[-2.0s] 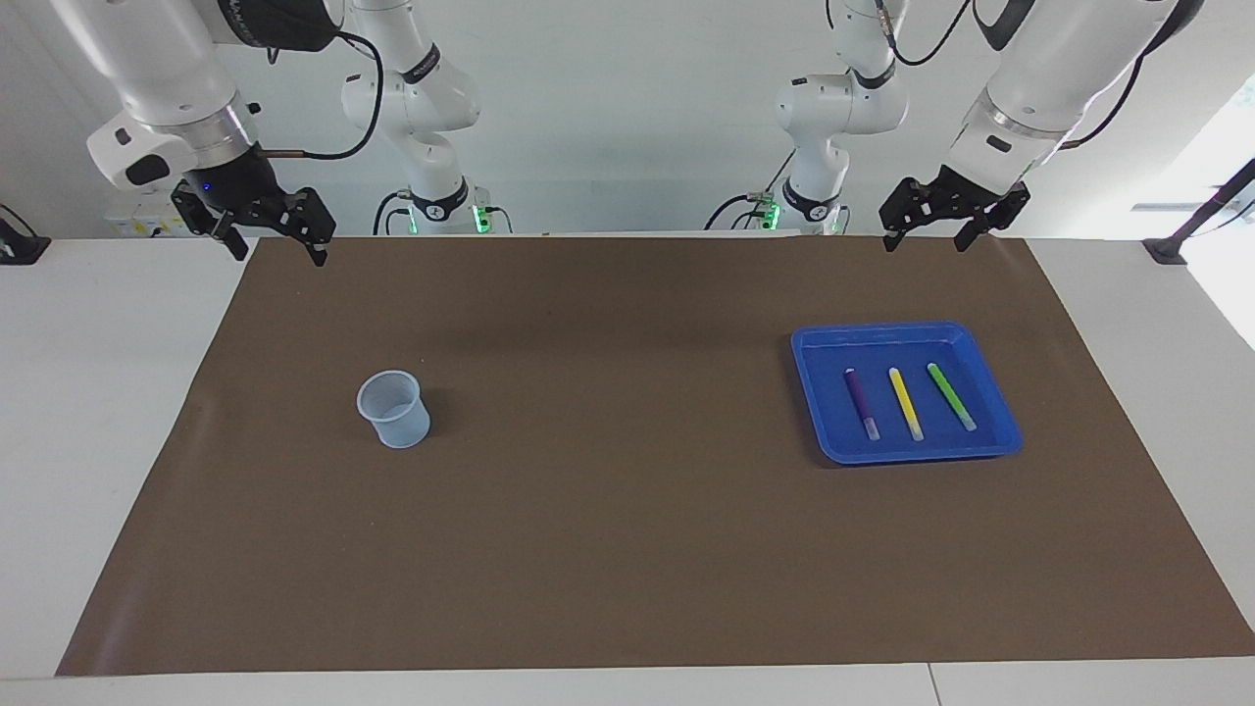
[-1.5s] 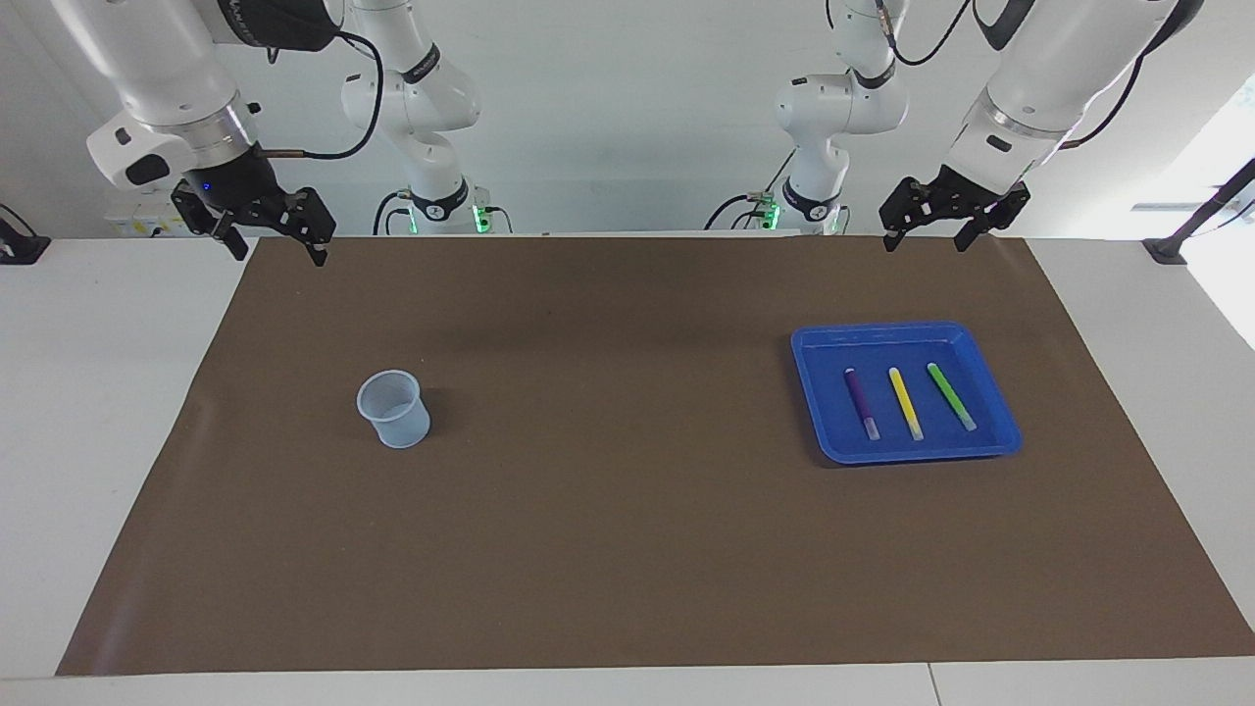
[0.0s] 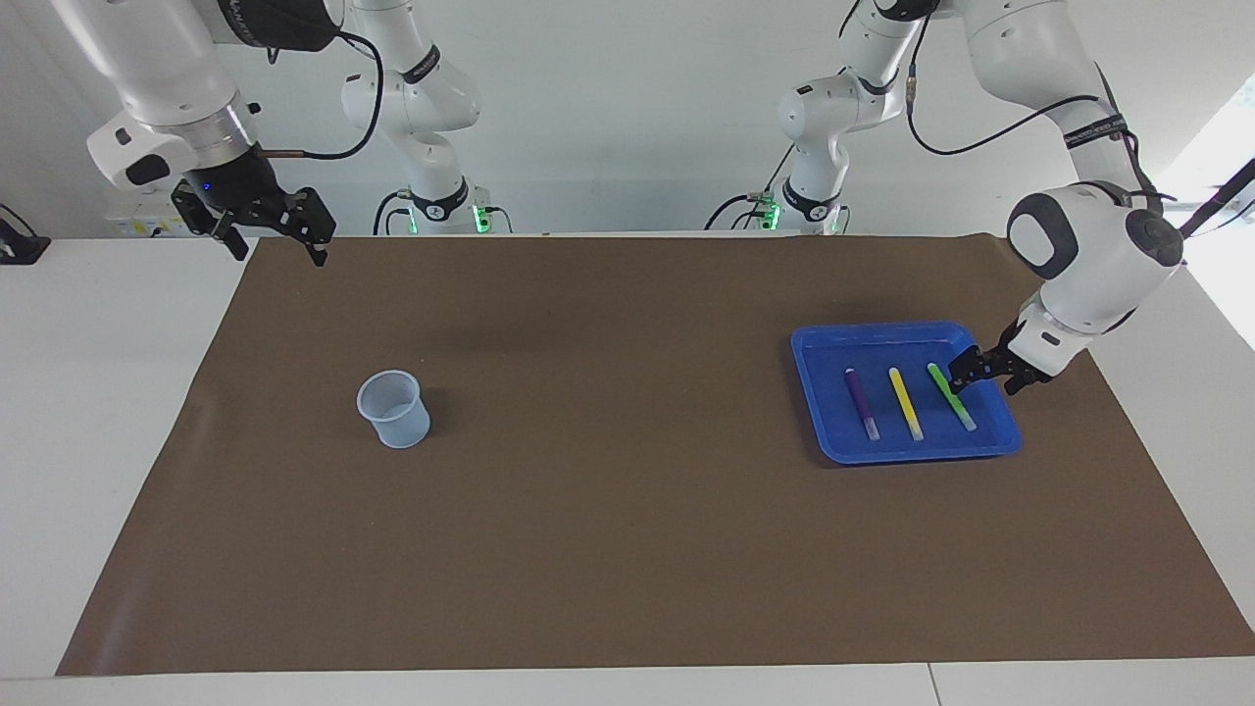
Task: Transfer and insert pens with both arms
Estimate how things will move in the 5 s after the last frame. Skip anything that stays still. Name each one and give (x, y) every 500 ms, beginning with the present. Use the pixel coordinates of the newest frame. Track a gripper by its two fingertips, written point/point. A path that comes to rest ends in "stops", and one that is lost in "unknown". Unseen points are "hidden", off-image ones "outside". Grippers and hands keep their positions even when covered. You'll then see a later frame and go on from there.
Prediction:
green pen: (951, 396) (951, 396) (951, 396) (951, 396) (950, 396) (952, 396) (951, 378) (908, 338) (830, 303) (758, 282) (686, 261)
robot's left gripper: (956, 391)/(1008, 391) (946, 400)/(995, 401) (934, 401)/(982, 404) (936, 404)/(975, 406) (943, 406)/(961, 407) (949, 407)/(958, 408) (962, 391)/(971, 390) (915, 353)/(923, 350) (811, 290)/(815, 285) (714, 263)/(715, 254) (668, 264)/(667, 255)
robot's right gripper: (244, 254)/(318, 259) (244, 254)/(318, 259) (244, 254)/(318, 259) (244, 254)/(318, 259) (244, 254)/(318, 259) (244, 254)/(318, 259) (244, 254)/(318, 259) (247, 254)/(321, 259) (354, 260)/(422, 251) (487, 249)/(542, 244) (577, 246)/(630, 243)

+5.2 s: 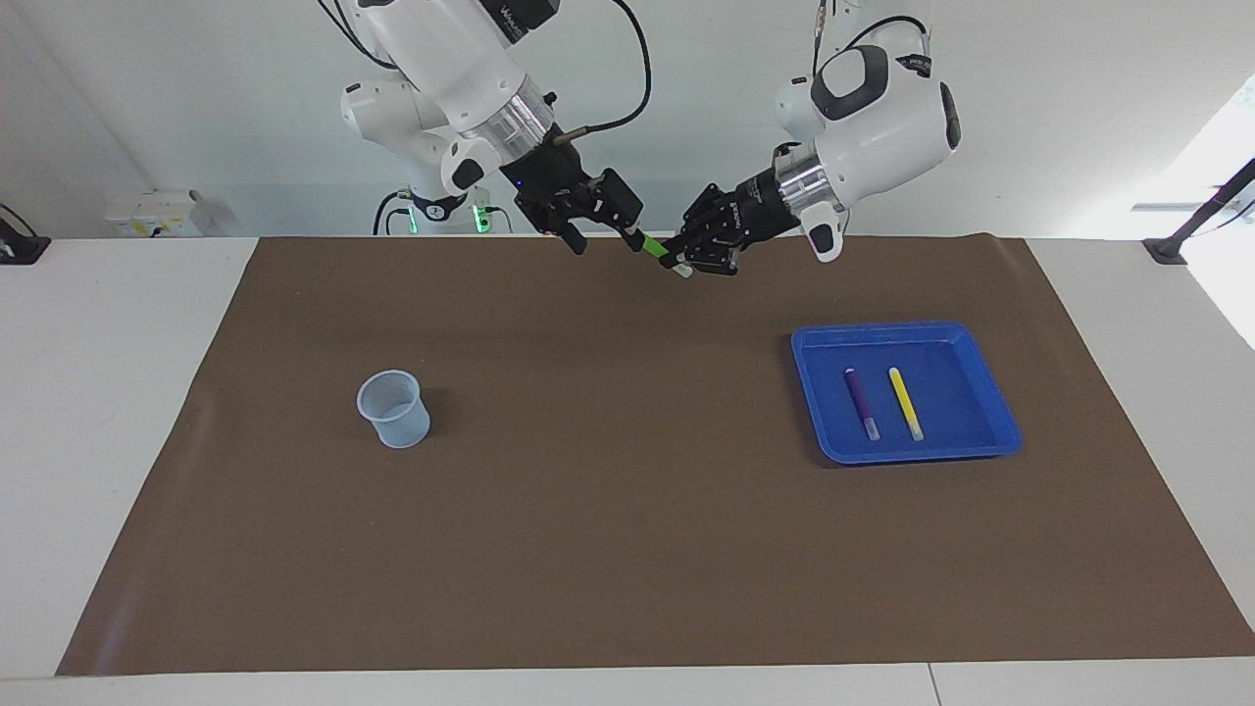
green pen: (661, 253) (653, 253) (646, 253) (641, 253) (632, 260) (581, 280) (480, 304) (407, 343) (378, 388) (378, 408) (380, 411)
robot's left gripper: (663, 263)/(662, 254) (651, 266)/(649, 257) (650, 266)/(648, 257) (648, 267)/(647, 257) (643, 269)/(640, 256) (674, 292)/(659, 241) (753, 315)/(744, 267) (852, 325)/(860, 288) (915, 345)/(957, 329) (909, 388)/(962, 388) (894, 403)/(944, 406)
robot's right gripper: (585, 248)/(638, 245) (599, 233)/(655, 229) (592, 236)/(646, 234) (611, 242)/(632, 241) (612, 244)/(622, 244) (577, 266)/(589, 266) (474, 292)/(487, 291) (365, 330)/(377, 328) (352, 378)/(365, 375) (359, 396)/(371, 394) (360, 399)/(371, 397)

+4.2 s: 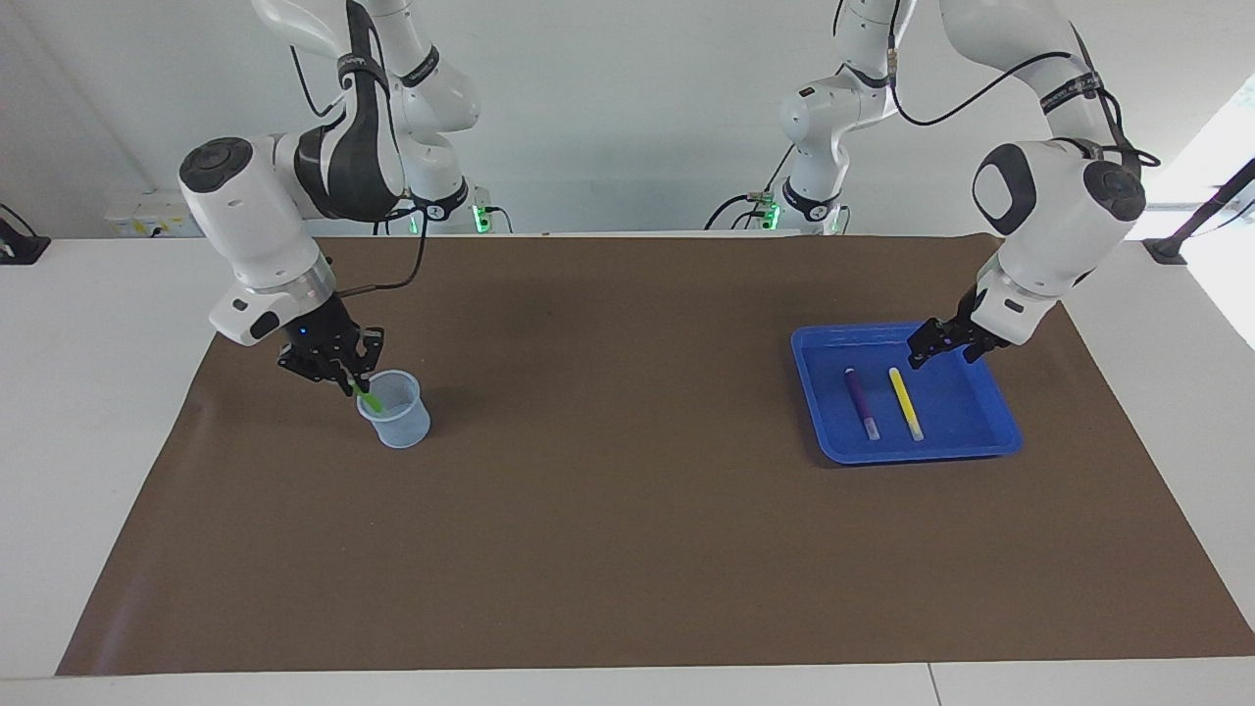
yellow pen: (906, 404) (906, 404) (906, 404) (906, 404) (909, 404) (919, 400) (922, 383) (875, 346) (793, 303) (703, 273) (623, 261)
robot's left gripper: (916, 365)/(966, 358) (904, 397)/(956, 399) (893, 407)/(940, 410) (891, 411)/(931, 414) (906, 415)/(916, 415) (912, 415)/(921, 416) (930, 399)/(939, 399) (886, 361)/(893, 358) (795, 314)/(797, 307) (705, 288)/(705, 279) (618, 275)/(617, 266)
robot's right gripper: (352, 390)/(364, 388) (361, 399)/(372, 397) (358, 399)/(372, 396) (316, 399)/(379, 388) (287, 338)/(359, 332) (325, 290)/(399, 287) (310, 273)/(384, 272) (295, 261)/(370, 261) (294, 259)/(369, 259) (383, 250)/(446, 242) (472, 249)/(533, 237)

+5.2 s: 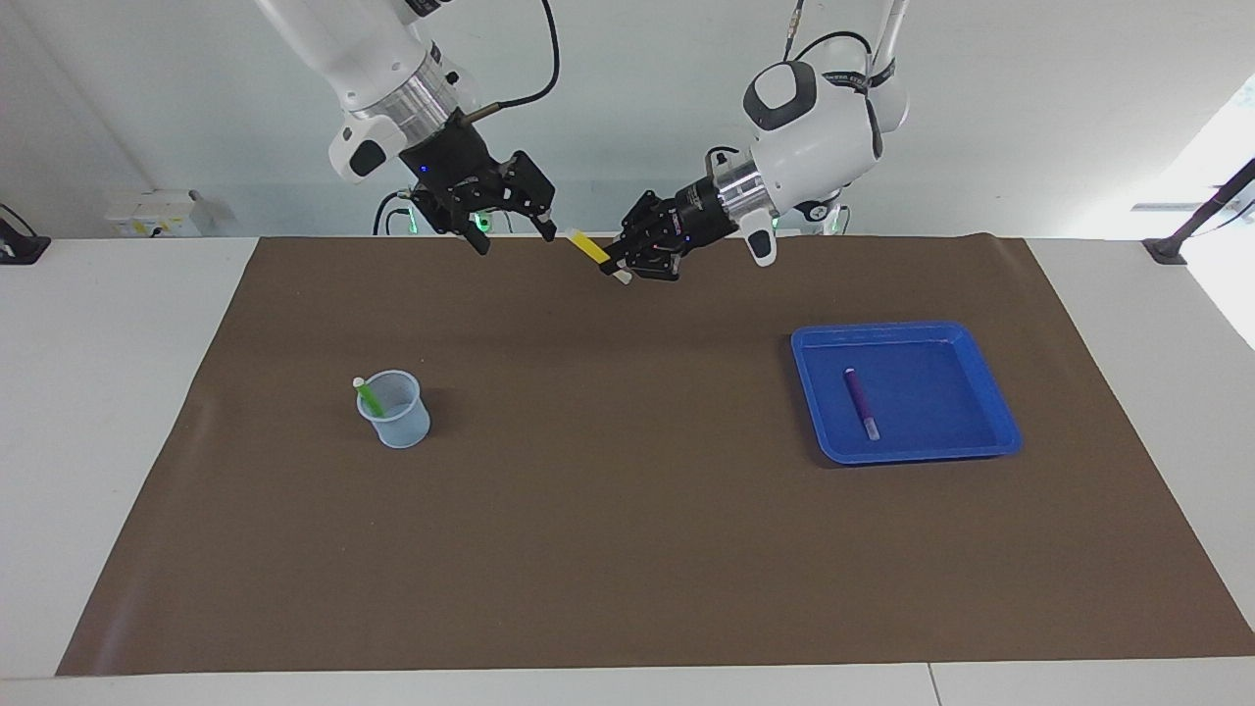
yellow pen: (598, 257) (584, 253) (582, 253) (582, 255) (581, 258) (513, 296) (422, 338) (382, 366) (390, 383) (397, 392) (404, 390)
robot's left gripper: (603, 270)/(601, 261) (587, 267)/(584, 258) (585, 267)/(583, 258) (587, 270)/(584, 260) (587, 270)/(584, 261) (598, 287)/(578, 241) (659, 319)/(635, 269) (720, 330)/(714, 286) (791, 347)/(811, 318) (835, 363)/(884, 360) (832, 386)/(885, 395)
robot's right gripper: (488, 248)/(550, 235) (523, 247)/(584, 235) (534, 251)/(588, 240) (556, 250)/(584, 244) (564, 250)/(576, 247) (499, 286)/(512, 284) (394, 331)/(407, 328) (359, 356)/(372, 354) (374, 373)/(385, 371) (382, 387)/(393, 385) (368, 387)/(407, 380)

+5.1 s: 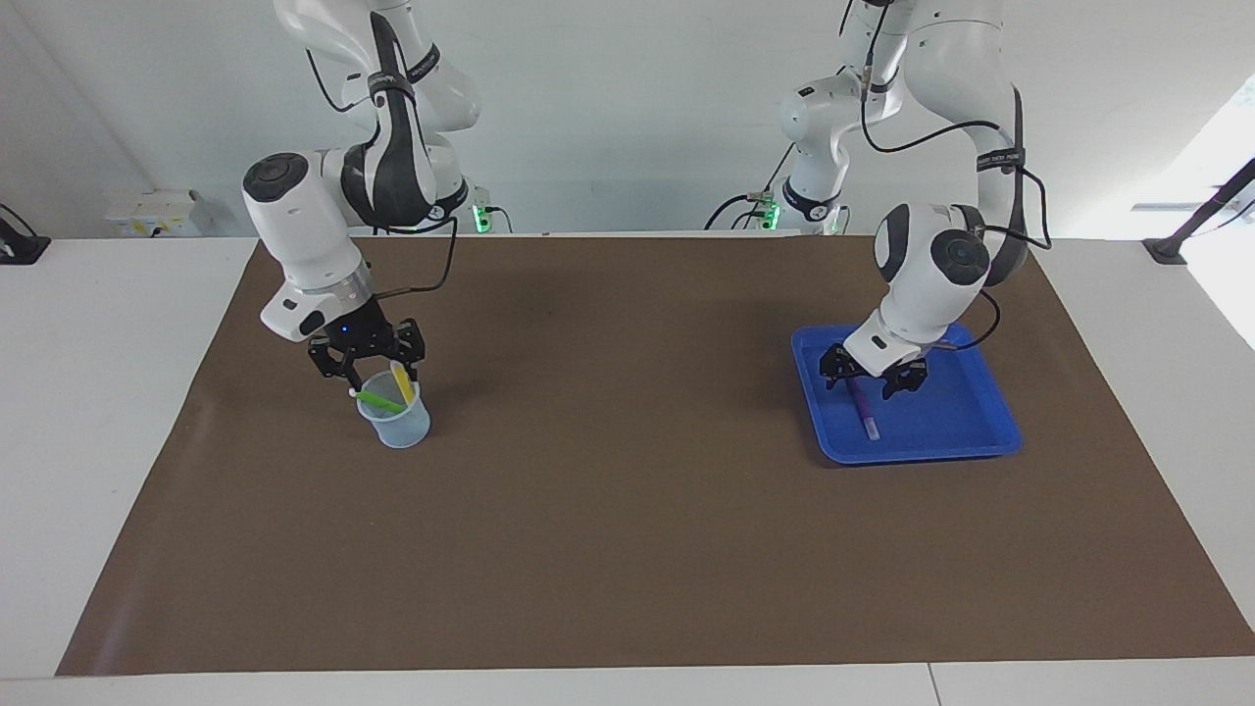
purple pen: (861, 404) (861, 404) (862, 402) (863, 402) (865, 407) (863, 408) (867, 408) (882, 400) (870, 368) (801, 331) (702, 304)
robot's left gripper: (831, 388)/(883, 396) (829, 402)/(876, 410) (837, 412)/(871, 416) (858, 417)/(863, 418) (856, 420)/(875, 422) (849, 420)/(882, 423) (862, 423)/(872, 424) (882, 416)/(891, 417) (877, 382)/(885, 381) (810, 349)/(812, 341) (701, 319)/(701, 308)
robot's right gripper: (362, 387)/(410, 378) (331, 361)/(397, 348) (293, 299)/(365, 296) (275, 272)/(351, 271) (278, 275)/(353, 274) (279, 275)/(353, 274) (280, 275)/(355, 274) (283, 273)/(357, 273) (285, 273)/(359, 272) (308, 274)/(379, 269) (414, 267)/(476, 259)

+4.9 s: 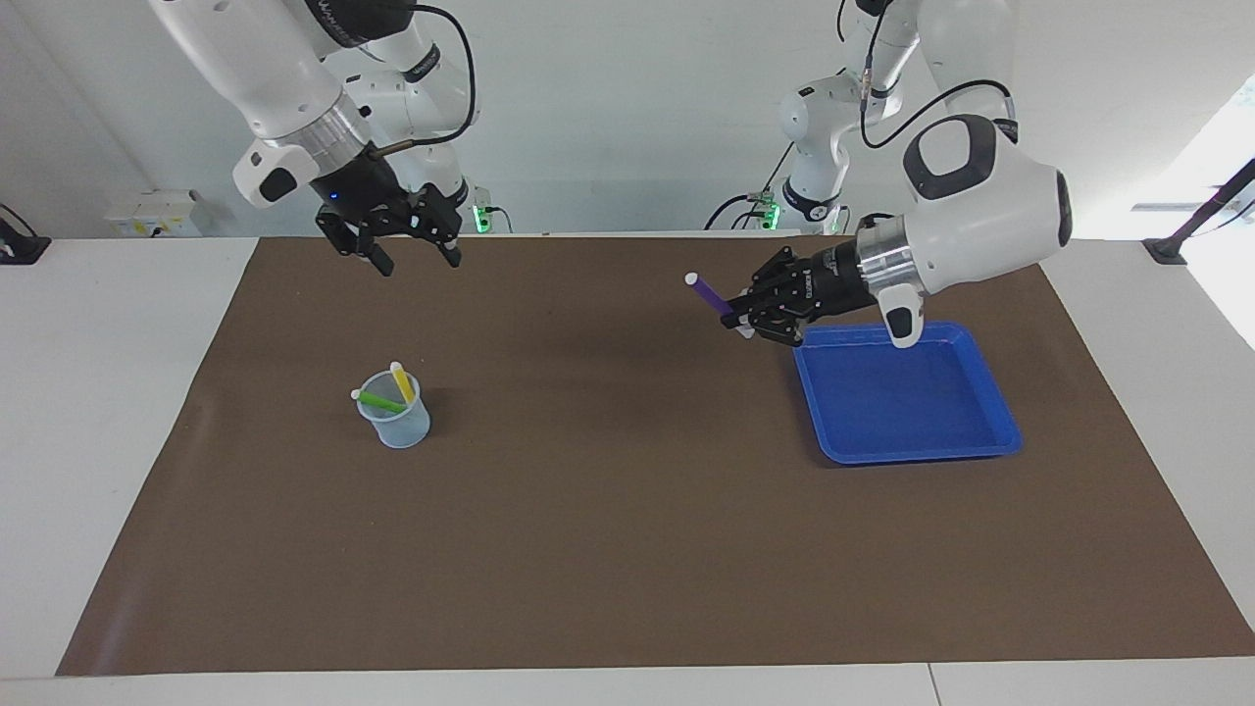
purple pen: (720, 306) (625, 296) (587, 292) (583, 292) (578, 294) (560, 302) (474, 326) (413, 354) (373, 378) (375, 399) (383, 414)
robot's left gripper: (726, 323)/(726, 312) (624, 313)/(623, 303) (593, 309)/(591, 299) (589, 309)/(586, 299) (585, 308)/(582, 298) (592, 316)/(581, 284) (644, 342)/(619, 288) (703, 342)/(696, 293) (801, 321)/(826, 286) (878, 284)/(935, 264) (927, 250)/(996, 250)
robot's right gripper: (393, 269)/(456, 261) (481, 260)/(538, 258) (529, 271)/(586, 270) (540, 280)/(579, 278) (557, 283)/(568, 282) (542, 292)/(553, 291) (444, 314)/(455, 312) (365, 331)/(377, 326) (359, 366)/(371, 362) (363, 393)/(374, 388) (353, 402)/(386, 391)

